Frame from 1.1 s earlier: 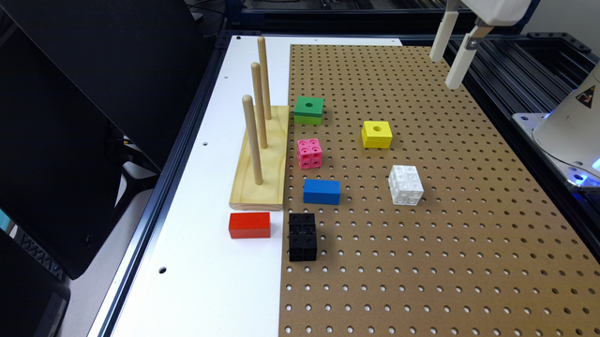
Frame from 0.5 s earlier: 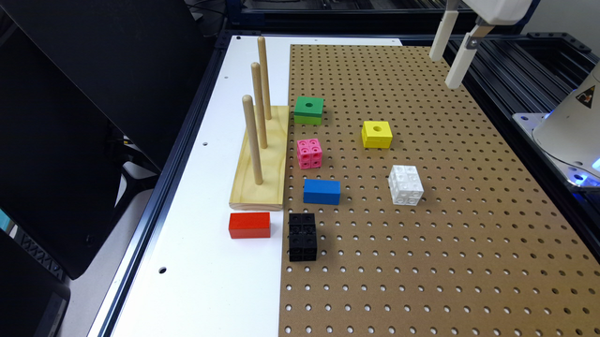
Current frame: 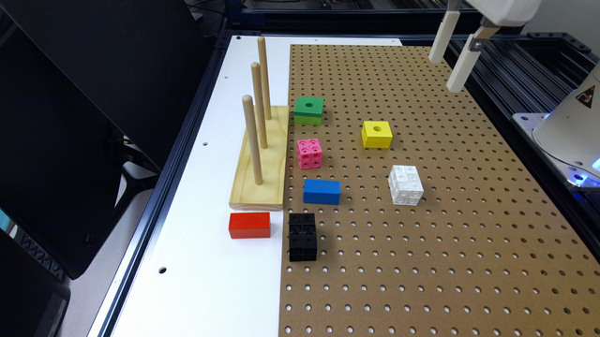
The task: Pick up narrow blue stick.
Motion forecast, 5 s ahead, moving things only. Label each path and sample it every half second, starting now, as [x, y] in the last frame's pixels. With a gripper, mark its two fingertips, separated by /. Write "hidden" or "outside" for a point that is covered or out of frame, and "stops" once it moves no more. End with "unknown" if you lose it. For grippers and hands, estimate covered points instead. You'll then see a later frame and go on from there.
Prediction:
white two-finger gripper: [454, 90]/[435, 61] [443, 93]/[426, 63] [427, 105]/[412, 73] [421, 109]/[406, 76] [414, 114]/[399, 79] [401, 121]/[388, 85] [384, 127]/[372, 89] [372, 134]/[361, 96] [363, 138]/[353, 99] [355, 147]/[347, 107] [348, 157]/[341, 117]

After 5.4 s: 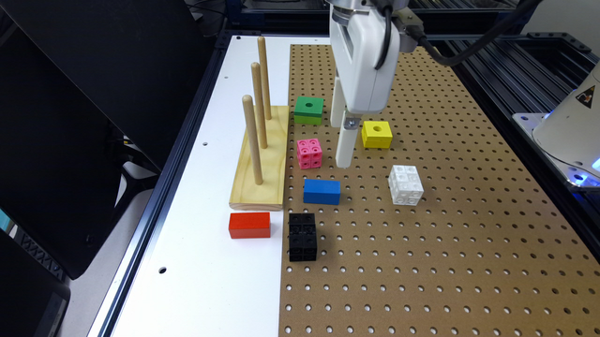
narrow blue block: [322, 192] [322, 192] [322, 192] [322, 192] [322, 192] [322, 192] [322, 192] [322, 192] [322, 192] [322, 184] [324, 166]
white two-finger gripper: [343, 166]/[337, 125] [340, 179]/[335, 139] [337, 183]/[332, 141] [330, 196]/[326, 154] [325, 208]/[322, 166] [324, 217]/[322, 174] [323, 217]/[321, 180] [319, 210]/[319, 184] [317, 206]/[317, 186] [316, 198]/[316, 178] [317, 182]/[317, 162]

